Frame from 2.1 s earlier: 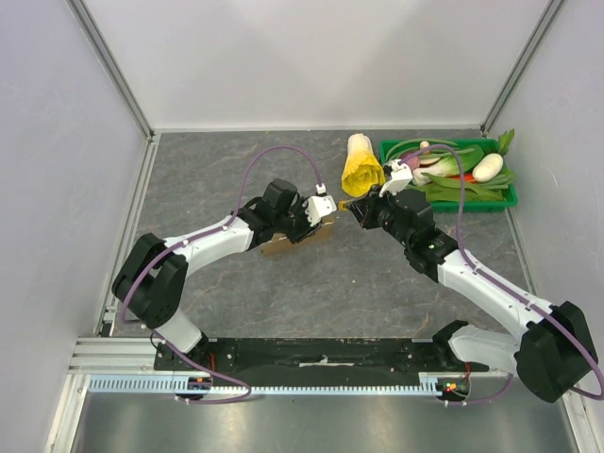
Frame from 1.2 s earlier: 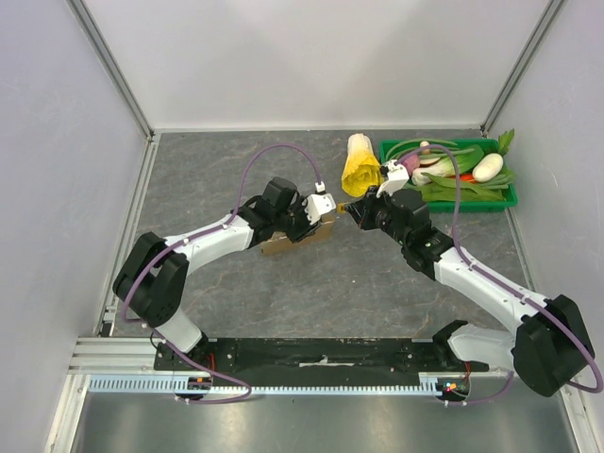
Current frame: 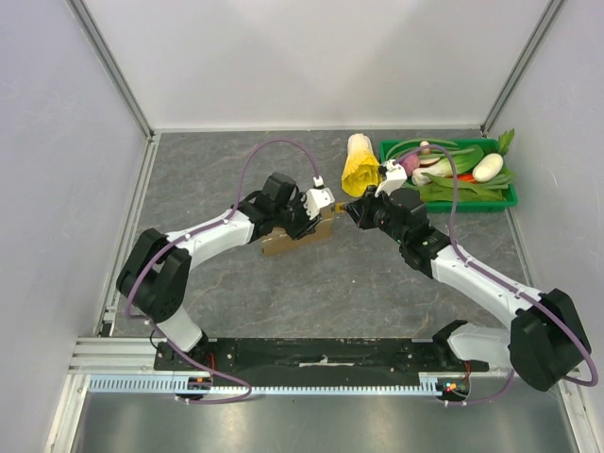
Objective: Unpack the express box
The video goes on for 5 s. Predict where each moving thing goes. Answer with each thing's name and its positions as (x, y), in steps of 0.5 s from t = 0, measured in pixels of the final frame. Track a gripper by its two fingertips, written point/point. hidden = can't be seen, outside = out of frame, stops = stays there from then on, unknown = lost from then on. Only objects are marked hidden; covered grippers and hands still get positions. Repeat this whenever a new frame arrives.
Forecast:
yellow utility knife: (351, 208) (351, 208) (353, 211) (360, 219) (359, 220) (350, 218) (341, 215) (334, 214) (327, 216) (319, 208) (312, 200)
robot's left gripper: (311, 223)/(315, 232) (310, 222)/(314, 230) (311, 222)/(315, 230) (309, 217)/(313, 225) (306, 216)/(320, 237) (301, 217)/(316, 238) (287, 211)/(308, 227) (249, 182)/(273, 188) (256, 231)/(265, 230) (275, 249)/(282, 246) (273, 235)/(281, 233)
robot's right gripper: (345, 207)/(346, 206) (345, 208)/(346, 207) (347, 208)/(348, 208) (356, 221)/(357, 221) (353, 222)/(354, 222) (332, 216)/(333, 216) (328, 213)/(329, 213) (327, 213)/(328, 213) (320, 216)/(321, 216) (301, 205)/(302, 205) (295, 201)/(296, 201)

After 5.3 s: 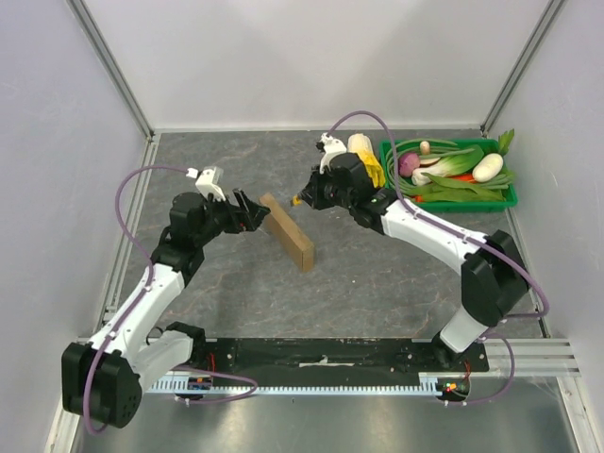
brown cardboard box: (287, 232) (286, 233) (288, 235) (293, 239) (297, 243) (299, 246) (299, 249) (299, 250) (299, 249) stops
yellow utility knife: (308, 195) (306, 223) (306, 250) (322, 246) (334, 247) (338, 248) (340, 247) (348, 245) (359, 241) (364, 233) (369, 226)
robot's left gripper: (246, 209)/(268, 208) (263, 176)/(282, 179) (290, 193)/(302, 194) (302, 210)/(313, 217) (304, 223)/(313, 233) (313, 235)/(320, 248) (308, 242)/(316, 256) (307, 242)/(312, 250) (307, 241)/(312, 248) (308, 235)/(312, 243) (307, 237)/(313, 251)
robot's right gripper: (302, 195)/(303, 194) (295, 227)/(296, 226) (299, 249)/(300, 248) (315, 244)/(316, 244) (327, 246)/(329, 246) (331, 248)/(332, 248) (333, 245)/(334, 244) (337, 244)/(338, 244) (354, 239)/(355, 239) (367, 225)/(368, 225) (362, 224)/(364, 224)

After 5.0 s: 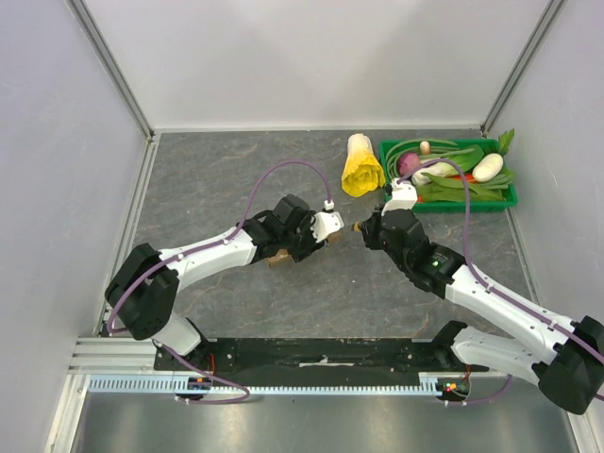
yellow utility knife: (369, 226) (364, 226) (358, 226) (352, 226) (351, 226) (352, 226) (352, 226) (352, 226) (354, 226) (355, 228) (356, 230)
robot's right gripper: (363, 224)/(364, 224) (361, 222)/(362, 222) (352, 216)/(354, 216) (344, 224)/(345, 224) (344, 223)/(345, 222) (345, 222)/(346, 222) (344, 226)/(345, 226) (344, 227)/(345, 226) (346, 226)/(347, 226) (348, 227)/(349, 227) (350, 232)/(351, 232)

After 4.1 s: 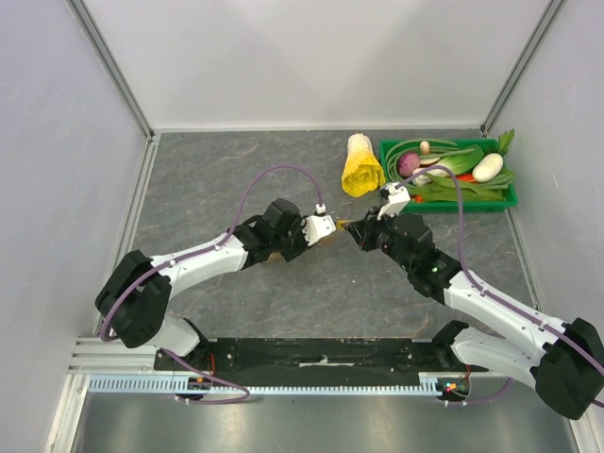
brown cardboard box: (298, 244) (299, 244) (299, 244) (298, 243) (297, 243) (296, 243) (295, 245) (294, 250) (298, 263) (300, 270) (300, 270)
yellow utility knife: (354, 226) (355, 228) (356, 231) (363, 214) (372, 219) (387, 237) (392, 248) (393, 259) stops
robot's left gripper: (301, 240)/(305, 248) (303, 239)/(307, 248) (303, 238)/(307, 246) (300, 232)/(307, 245) (298, 233)/(307, 249) (298, 233)/(307, 249) (298, 234)/(307, 250) (295, 238)/(306, 256) (289, 231)/(305, 255) (284, 257)/(289, 261) (296, 311)/(298, 312)
robot's right gripper: (346, 227)/(347, 226) (348, 227)/(349, 227) (351, 232)/(352, 232) (359, 210)/(360, 210) (364, 214)/(365, 214) (383, 240)/(384, 241) (393, 225)/(417, 240) (409, 212)/(437, 227) (370, 216)/(398, 222) (316, 234)/(333, 228) (299, 220)/(308, 217)

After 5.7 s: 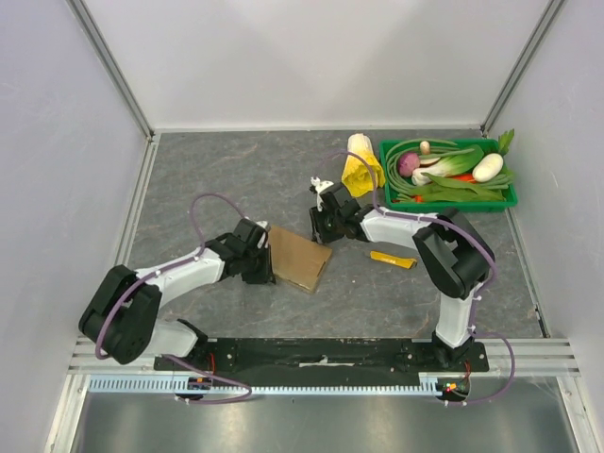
brown cardboard box: (294, 258) (309, 248) (308, 248) (308, 248) stops
robot's left gripper: (271, 281)/(274, 281) (282, 251)/(282, 251) (265, 242)/(285, 233) (282, 250)/(286, 248) (279, 249)/(280, 248) stops
robot's right gripper: (313, 239)/(321, 237) (335, 253)/(345, 251) (315, 239)/(338, 235) (315, 246)/(332, 244) (320, 250)/(331, 249) stops

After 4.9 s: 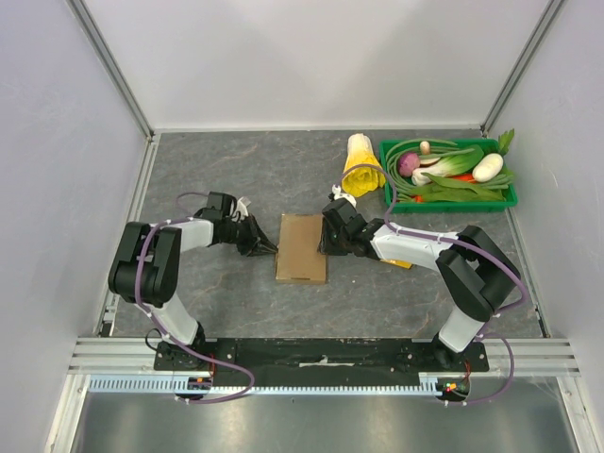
robot's left gripper: (276, 251)/(277, 251) (278, 245)/(281, 244) (279, 244)/(279, 244) (278, 246)/(278, 246) (275, 246)/(275, 246) (269, 249)/(269, 249) (263, 247)/(267, 243) (262, 248)/(269, 243) (271, 248)/(277, 243) (275, 248)/(275, 248) (272, 240)/(272, 240)
robot's right gripper: (321, 249)/(327, 249) (322, 247)/(328, 248) (323, 248)/(328, 248) (322, 247)/(327, 247) (322, 247)/(327, 247) (322, 247)/(328, 247) (321, 246)/(329, 247) (321, 246)/(334, 247) (320, 247)/(332, 247) (320, 246)/(332, 247) (319, 235)/(346, 234)

